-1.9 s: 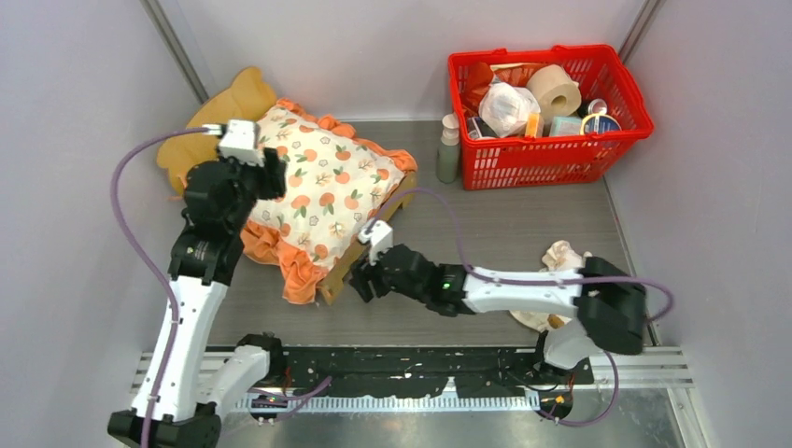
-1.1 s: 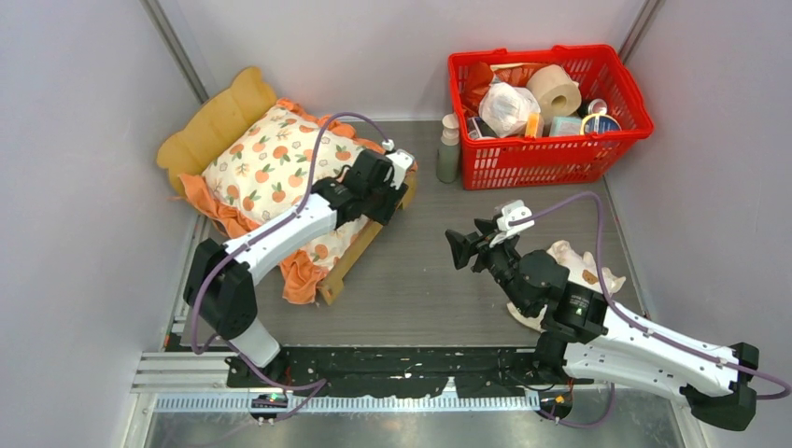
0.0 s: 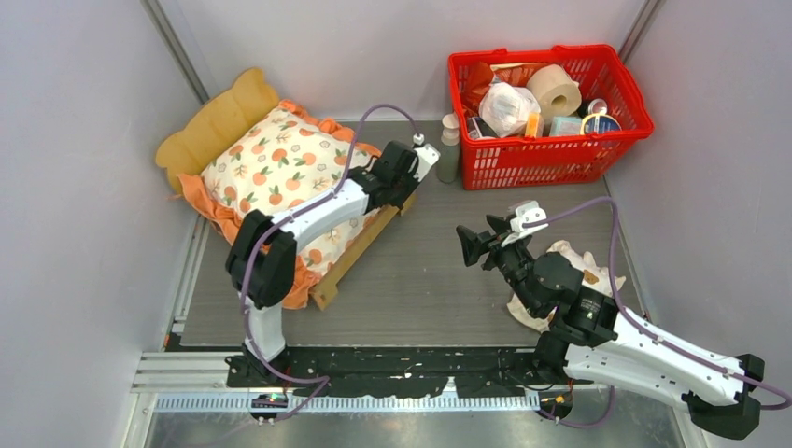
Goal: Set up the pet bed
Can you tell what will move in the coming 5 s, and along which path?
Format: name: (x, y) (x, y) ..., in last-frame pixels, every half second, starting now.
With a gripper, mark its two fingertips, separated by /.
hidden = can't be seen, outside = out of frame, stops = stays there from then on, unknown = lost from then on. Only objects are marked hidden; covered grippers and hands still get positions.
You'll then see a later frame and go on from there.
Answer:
wooden pet bed frame: (287, 189) (285, 210) stops
orange-print ruffled cushion: (293, 196) (288, 221) stops
robot's left gripper: (402, 195)/(403, 195) (395, 258)/(395, 258) (340, 189)/(360, 206) (210, 138)/(239, 137) (211, 124)/(235, 123) (254, 125)/(267, 125) (274, 126)/(289, 126) (172, 130)/(199, 117) (196, 97)/(225, 97) (241, 97)/(260, 103) (256, 93)/(267, 98)
robot's right gripper: (457, 227)/(485, 216) (451, 230)/(479, 218) (431, 234)/(457, 222) (404, 229)/(428, 216) (379, 226)/(399, 220) (384, 238)/(398, 235) (379, 249)/(395, 243) (394, 232)/(414, 223) (403, 226)/(424, 212) stops

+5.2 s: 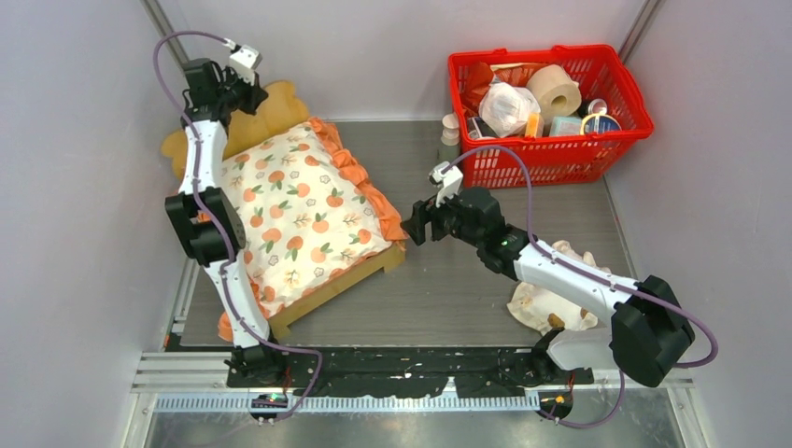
wooden pet bed frame: (282, 209) (308, 200) (313, 198) (306, 199) (299, 200) (282, 197) (281, 197) (281, 197) (281, 198) (294, 200) (294, 211)
orange-print ruffled cushion: (293, 220) (315, 210) (322, 208) (315, 209) (308, 210) (283, 209) (282, 209) (282, 209) (282, 209) (296, 206) (299, 214)
robot's left gripper: (268, 91)/(269, 92) (306, 77)/(306, 78) (295, 63)/(312, 74) (238, 113)/(266, 110) (223, 205)/(250, 194) (245, 189)/(272, 184) (223, 231)/(251, 217) (223, 284)/(248, 264) (241, 305)/(258, 285) (238, 289)/(255, 272) (219, 259)/(239, 244)
robot's right gripper: (402, 225)/(424, 211) (410, 221)/(434, 210) (428, 224)/(454, 215) (431, 253)/(455, 246) (400, 280)/(420, 268) (358, 293)/(378, 276) (360, 207)/(385, 203) (337, 199)/(356, 205) (339, 196)/(346, 203) (355, 207)/(363, 214) (346, 230)/(358, 236)

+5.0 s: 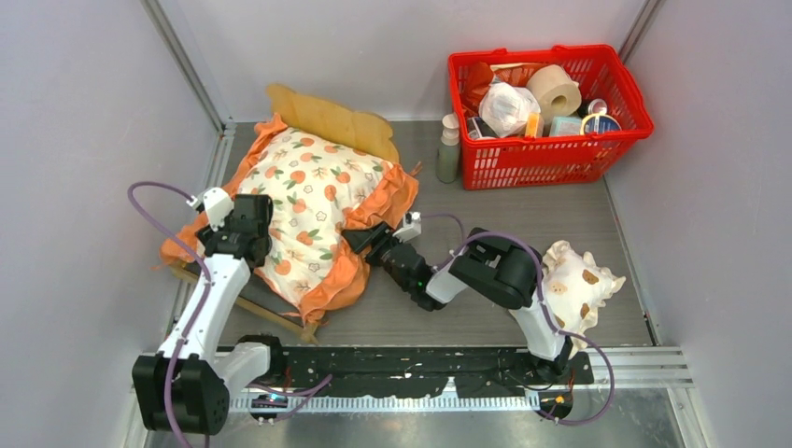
wooden pet bed frame: (293, 212) (298, 218) (301, 218) (303, 218) (305, 218) (303, 216) (300, 214) (298, 213) (299, 211) (302, 201) (310, 198)
robot's left gripper: (218, 255)/(237, 240) (192, 281)/(212, 258) (203, 296)/(222, 272) (221, 311)/(237, 286) (227, 296)/(239, 276) (205, 277)/(219, 254) (191, 284)/(204, 258) (211, 322)/(219, 301) (226, 324)/(230, 308) (214, 290)/(219, 276) (194, 246)/(204, 228)
robot's right gripper: (343, 233)/(356, 239) (341, 241)/(355, 247) (352, 256)/(379, 257) (361, 262)/(387, 262) (344, 249)/(365, 252) (346, 239)/(373, 241) (380, 248)/(410, 241) (388, 170)/(421, 153) (384, 158)/(399, 145) (397, 153)/(401, 151) (411, 172)/(415, 170)

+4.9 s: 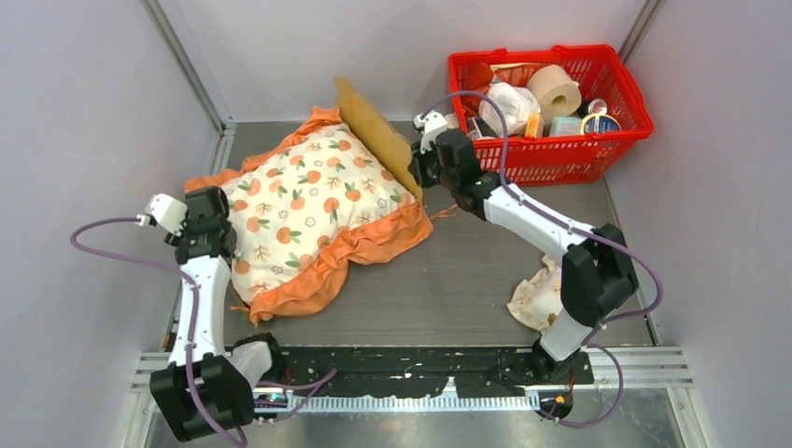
robot's left gripper: (199, 245)/(208, 229) (200, 205)/(222, 192) (311, 209)/(332, 219) (330, 211)/(361, 240) (347, 225)/(367, 255) (396, 232)/(407, 266) (408, 214)/(422, 242) (398, 206)/(398, 206) (389, 195)/(389, 195) (386, 191)/(386, 191) (384, 190)/(384, 190)
robot's right gripper: (410, 170)/(414, 168) (423, 183)/(431, 181) (446, 207)/(470, 206) (433, 258)/(451, 259) (426, 242)/(427, 242) (419, 222)/(420, 222) (418, 221)/(418, 221) (424, 216)/(434, 213) (427, 236)/(438, 230) (430, 238)/(439, 234) (449, 213)/(450, 213)

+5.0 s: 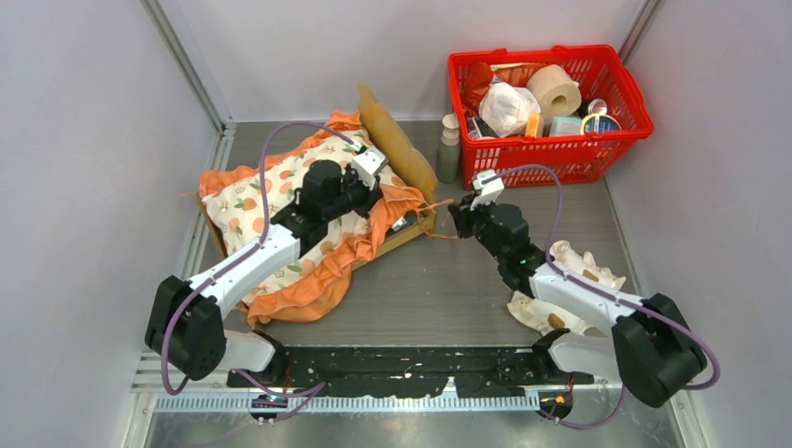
robot's right gripper: (450, 208)/(451, 207) (435, 141)/(436, 140) (419, 142)/(427, 137) (440, 170)/(467, 159) (429, 241)/(443, 232) (408, 212)/(422, 203) (412, 218)/(424, 211) (413, 220)/(424, 213) (416, 219)/(418, 217) (402, 182)/(403, 181) (400, 183)/(400, 182)

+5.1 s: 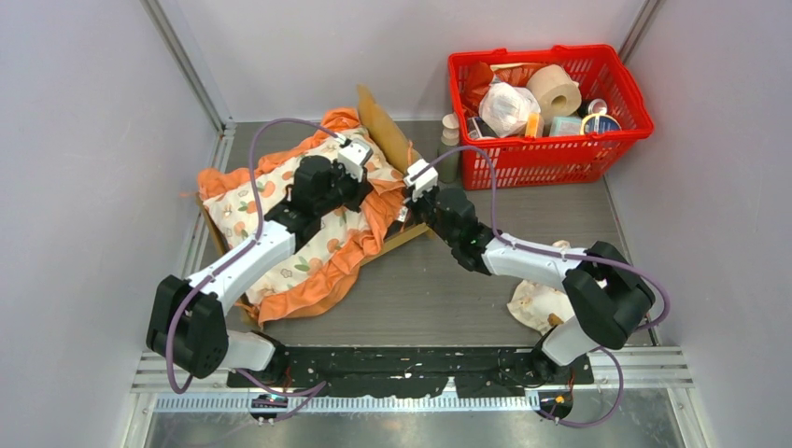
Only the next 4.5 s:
robot's right gripper: (405, 191)/(405, 191) (409, 188)/(409, 187) (409, 183)/(410, 183) (407, 195)/(407, 194) (401, 192)/(402, 192) (399, 194)/(399, 194) (402, 209)/(403, 208) (402, 220)/(403, 219) (410, 237)/(429, 225) (403, 262)/(420, 255)

